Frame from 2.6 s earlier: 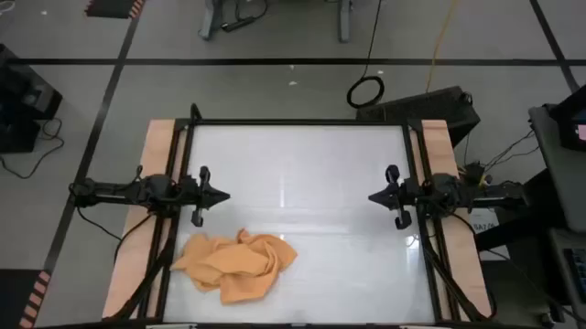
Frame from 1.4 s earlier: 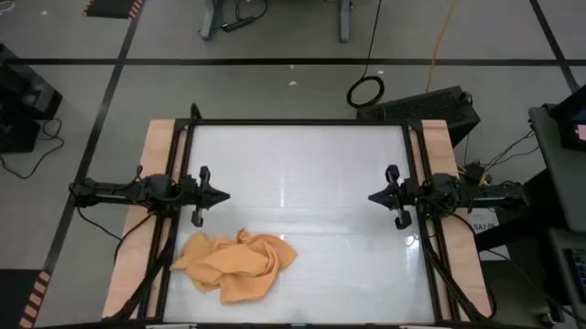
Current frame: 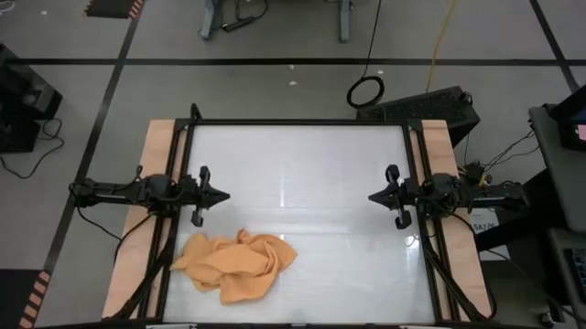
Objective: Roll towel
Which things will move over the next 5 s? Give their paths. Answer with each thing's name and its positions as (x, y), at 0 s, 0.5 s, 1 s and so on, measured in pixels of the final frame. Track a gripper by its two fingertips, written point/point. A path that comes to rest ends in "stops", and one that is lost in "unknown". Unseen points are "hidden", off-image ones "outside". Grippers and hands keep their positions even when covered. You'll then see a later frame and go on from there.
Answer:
robot's left gripper: (231, 196)/(230, 198) (231, 194)/(231, 196) (231, 193)/(231, 194) (231, 194)/(231, 195) (231, 194)/(231, 195) (231, 194)/(231, 195) (225, 184)/(225, 185) (219, 170)/(219, 172) (232, 206)/(232, 207) (240, 213)/(240, 214) (240, 214)/(241, 224)
robot's right gripper: (369, 197)/(369, 197) (368, 199)/(368, 199) (368, 198)/(368, 198) (372, 187)/(372, 187) (395, 170)/(395, 170) (391, 165)/(391, 165) (379, 172)/(379, 172) (360, 187)/(360, 187) (339, 201)/(339, 201) (302, 230)/(303, 225) (283, 245)/(285, 235)

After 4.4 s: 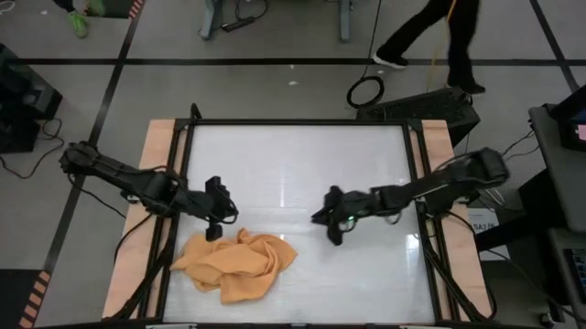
orange towel: (237, 264) (237, 264) (238, 264) (245, 259) (267, 243) (287, 230) (295, 229) (299, 224) (296, 220) (282, 213) (284, 210)
robot's left gripper: (238, 212)/(238, 213) (240, 214)/(241, 222) (241, 216)/(243, 226) (249, 219)/(250, 230) (273, 203)/(275, 214) (287, 191)/(288, 204) (296, 211)/(296, 227) (301, 206)/(307, 225) (290, 188)/(291, 189) (271, 187)/(271, 189) (267, 213)/(268, 226)
robot's right gripper: (309, 223)/(310, 219) (285, 243)/(287, 233) (283, 246)/(284, 242) (302, 237)/(302, 237) (322, 205)/(322, 205) (324, 191)/(324, 191) (331, 178)/(331, 178) (332, 165)/(332, 165) (334, 173)/(334, 173) (335, 195)/(335, 195) (335, 188)/(335, 188)

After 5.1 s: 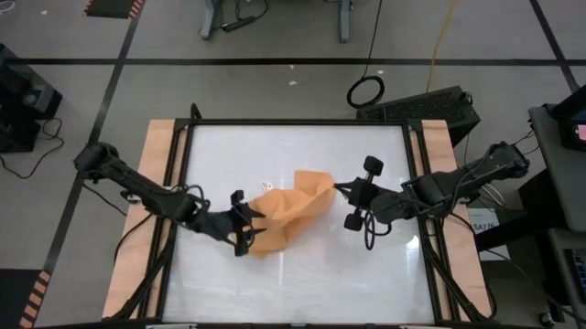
orange towel: (286, 209) (292, 207) (294, 190) (295, 172) (296, 165) (292, 207) (293, 235) (295, 245) stops
robot's left gripper: (265, 215)/(267, 228) (256, 203)/(259, 214) (259, 191)/(259, 192) (226, 117)/(227, 118) (229, 154)/(229, 155) (239, 235)/(239, 235) (241, 272)/(238, 282) (255, 223)/(258, 235) (243, 234)/(247, 244) (237, 233)/(239, 237) (237, 197)/(237, 198)
robot's right gripper: (336, 183)/(336, 183) (351, 168)/(351, 168) (359, 169)/(359, 169) (372, 121)/(372, 121) (377, 143)/(377, 143) (370, 209)/(370, 209) (368, 245)/(368, 245) (372, 259)/(372, 259) (363, 251)/(364, 248) (350, 238)/(354, 229) (342, 216)/(345, 209)

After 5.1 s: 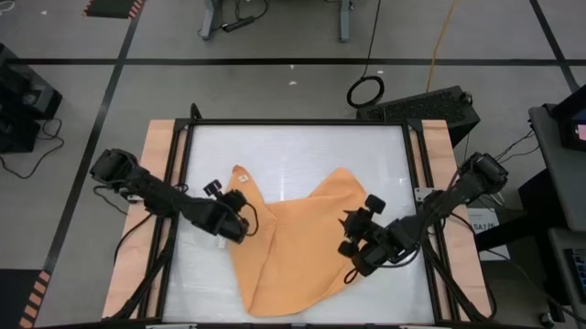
orange towel: (297, 245) (297, 245) (297, 245) (297, 245) (297, 244) (296, 238) (287, 218) (287, 207) (286, 196) (284, 200) (279, 205)
robot's left gripper: (237, 196)/(238, 197) (235, 185)/(239, 190) (239, 182)/(244, 187) (240, 238)/(246, 250) (226, 231)/(236, 245) (233, 231)/(234, 233) (230, 178)/(230, 178) (254, 141)/(254, 142) (258, 143)/(258, 143) (241, 135)/(249, 147) (262, 211)/(264, 223)
robot's right gripper: (340, 219)/(344, 212) (339, 237)/(342, 231) (345, 239)/(348, 233) (337, 229)/(339, 222) (332, 231)/(334, 224) (331, 232)/(333, 225) (330, 226)/(333, 219) (333, 240)/(335, 234) (321, 242)/(322, 240) (311, 256)/(311, 255) (324, 218)/(324, 216)

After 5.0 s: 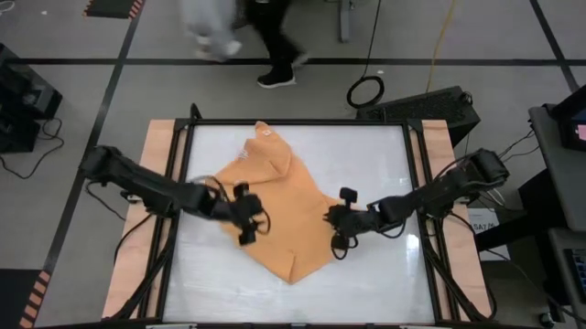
orange towel: (279, 205) (281, 203) (280, 202) (279, 203) (278, 203) (277, 204) (277, 204) (274, 206) (269, 209) (270, 211) (272, 219)
robot's left gripper: (262, 211)/(264, 223) (252, 209)/(254, 214) (253, 193)/(254, 196) (265, 236)/(265, 248) (260, 251)/(260, 256) (246, 260)/(246, 261) (261, 246)/(262, 252) (244, 252)/(245, 260) (242, 249)/(242, 257) (240, 204)/(244, 212) (255, 185)/(257, 193)
robot's right gripper: (324, 218)/(324, 216) (341, 231)/(341, 229) (336, 250)/(336, 248) (330, 244)/(330, 242) (327, 237)/(327, 235) (322, 222)/(323, 220) (298, 169)/(299, 166) (281, 185)/(286, 171) (282, 185)/(283, 181) (282, 185)/(282, 185) (290, 201)/(290, 200)

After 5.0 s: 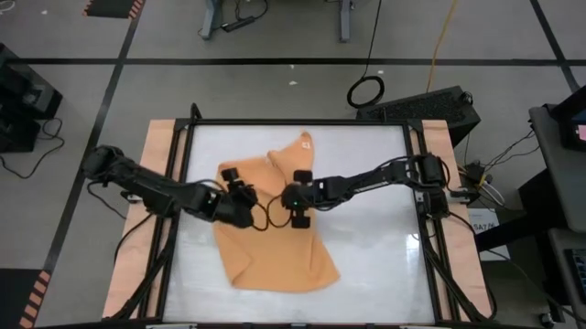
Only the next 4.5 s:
robot's left gripper: (255, 185)/(257, 193) (272, 173)/(274, 181) (280, 170)/(281, 178) (286, 169)/(287, 176) (292, 173)/(292, 173) (268, 165)/(268, 166) (250, 166)/(250, 166) (247, 162)/(247, 162) (252, 168)/(255, 174) (253, 168)/(258, 179)
robot's right gripper: (290, 201)/(290, 200) (297, 214)/(297, 208) (315, 218)/(313, 208) (320, 221)/(319, 212) (320, 218)/(319, 210) (335, 184)/(336, 176) (331, 159)/(330, 150) (327, 150)/(323, 140) (331, 155)/(325, 147) (324, 150)/(320, 145)

